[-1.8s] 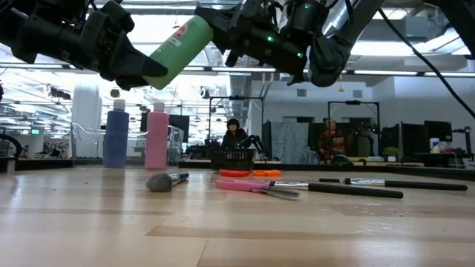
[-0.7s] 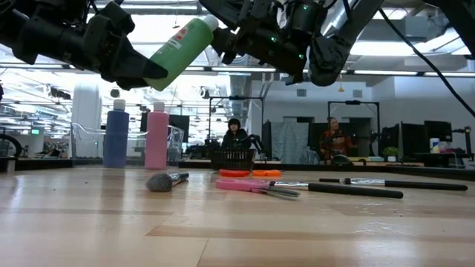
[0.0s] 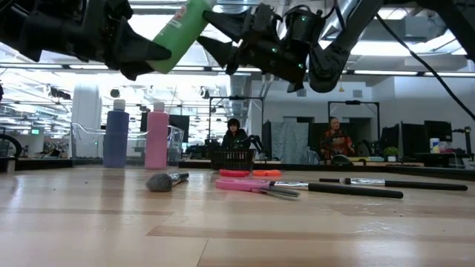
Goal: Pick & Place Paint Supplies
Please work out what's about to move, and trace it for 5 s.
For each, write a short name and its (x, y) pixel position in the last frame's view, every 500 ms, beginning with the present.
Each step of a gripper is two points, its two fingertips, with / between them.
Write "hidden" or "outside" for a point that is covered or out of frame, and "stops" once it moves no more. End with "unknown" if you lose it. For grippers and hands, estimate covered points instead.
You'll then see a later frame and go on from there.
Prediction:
green paint bottle: (183, 31) (192, 31) (198, 32) (195, 37) (193, 42) (192, 49) (192, 61) (193, 73) stops
robot's left gripper: (175, 61)/(172, 53) (188, 59)/(187, 51) (196, 58)/(196, 49) (196, 58)/(196, 50) (192, 61)/(192, 51) (170, 31)/(167, 18) (179, 35)/(175, 26) (196, 40)/(192, 30) (201, 42)/(198, 32) (202, 43)/(201, 37) (202, 43)/(200, 38)
robot's right gripper: (203, 15)/(197, 37) (197, 4)/(194, 27) (196, 6)/(193, 28) (183, 5)/(182, 21) (180, 18)/(179, 27) (176, 44)/(176, 53) (175, 60)/(176, 67) (175, 63)/(175, 70) stops

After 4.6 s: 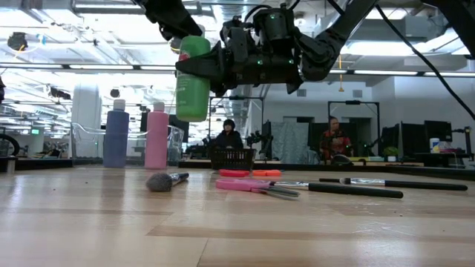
green paint bottle: (193, 75) (192, 74) (191, 71) (181, 77) (171, 83) (153, 83) (130, 78) (109, 70) (104, 74) (114, 87) (135, 106)
robot's left gripper: (202, 42)/(201, 37) (199, 42)/(198, 38) (177, 39)/(176, 34) (173, 45)/(172, 41) (164, 52)/(162, 48) (148, 58)/(147, 55) (119, 50)/(121, 48) (98, 37)/(102, 37) (97, 46)/(102, 47) (112, 62)/(118, 63) (135, 76)/(140, 75)
robot's right gripper: (175, 63)/(175, 70) (174, 59)/(174, 70) (174, 56)/(175, 70) (171, 58)/(175, 76) (178, 60)/(181, 77) (226, 44)/(217, 64) (249, 57)/(231, 83) (258, 56)/(230, 88) (262, 60)/(231, 93) stops

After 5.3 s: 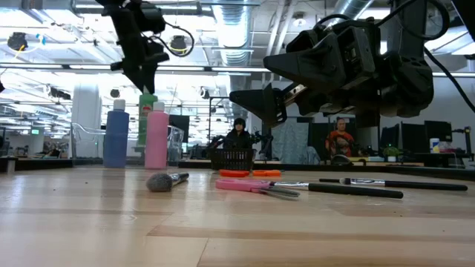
green paint bottle: (147, 118) (149, 132) (149, 136) stops
robot's left gripper: (145, 94)/(151, 94) (149, 110)/(154, 110) (150, 117)/(155, 117) (149, 118)/(155, 118) (147, 113)/(155, 113) (150, 94)/(160, 94) (176, 10)/outside (160, 10)/outside (155, 32)/(141, 19) stops
robot's right gripper: (262, 63)/(231, 96) (262, 64)/(232, 96) (261, 64)/(232, 96) (261, 64)/(232, 96) (261, 64)/(232, 96) (261, 66)/(231, 98) (251, 56)/(229, 85) (241, 61)/(228, 89) (241, 65)/(228, 93) (236, 64)/(226, 101) (194, 69)/(194, 104)

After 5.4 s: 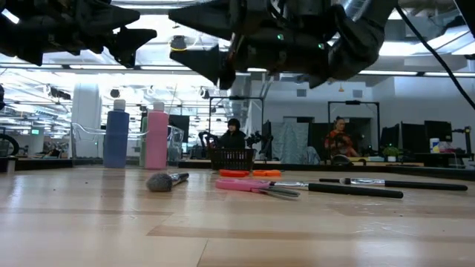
robot's left gripper: (156, 32)/(141, 17) (156, 26)/(141, 9) (156, 31)/(141, 15) (161, 47)/(148, 34) (169, 43)/(156, 29) (167, 66)/(157, 54) (144, 30)/(130, 14) (134, 25)/(120, 8) (129, 47)/(114, 35) (129, 64)/(115, 54) (129, 60)/(116, 50)
robot's right gripper: (170, 17)/(171, 55) outside/(167, 27) (164, 0)/(171, 32) (164, 14)/(172, 42) (163, 9)/(171, 39) (209, 5)/(210, 34) (284, 11)/(276, 41) (287, 2)/(278, 34) (285, 12)/(278, 41) (283, 22)/(276, 48) (270, 31)/(266, 56)

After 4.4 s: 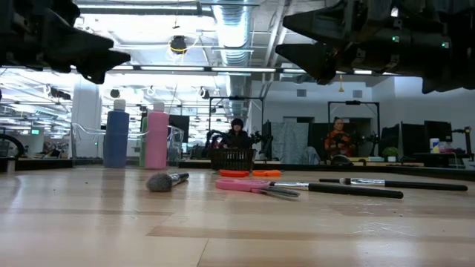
robot's left gripper: (129, 57)/(115, 45) (129, 60)/(115, 50) (132, 72)/(121, 63) (133, 58)/(121, 45) (148, 56)/(137, 42) (164, 64)/(153, 54) (146, 65)/(132, 53) stops
robot's right gripper: (281, 24)/(275, 50) (283, 25)/(275, 52) (238, 56)/(240, 78) (219, 12)/(223, 42) outside/(226, 24) (245, 81)/(250, 98) (237, 85)/(239, 109) (226, 155)/(235, 164) (243, 207)/(252, 195) (253, 202)/(254, 199) (247, 190)/(247, 190)

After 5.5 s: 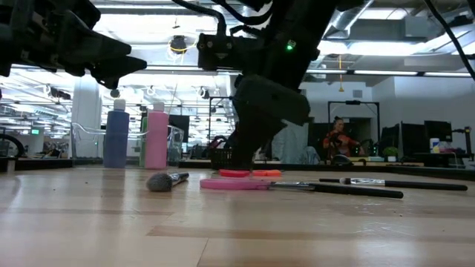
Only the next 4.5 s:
pink scissors: (251, 185) (251, 185) (249, 185) (247, 184) (244, 182) (242, 175) (243, 152) (239, 140) (236, 120) (229, 126)
black-handled paintbrush: (335, 189) (335, 189) (335, 189) (340, 188) (345, 187) (349, 186) stops
robot's right gripper: (235, 162)/(235, 162) (231, 172)/(232, 169) (221, 191)/(222, 185) (224, 219)/(228, 206) (222, 211)/(223, 210) (218, 197)/(218, 197) (215, 155)/(215, 155) (220, 149)/(220, 149) (222, 124)/(222, 124) (211, 125)/(211, 125)

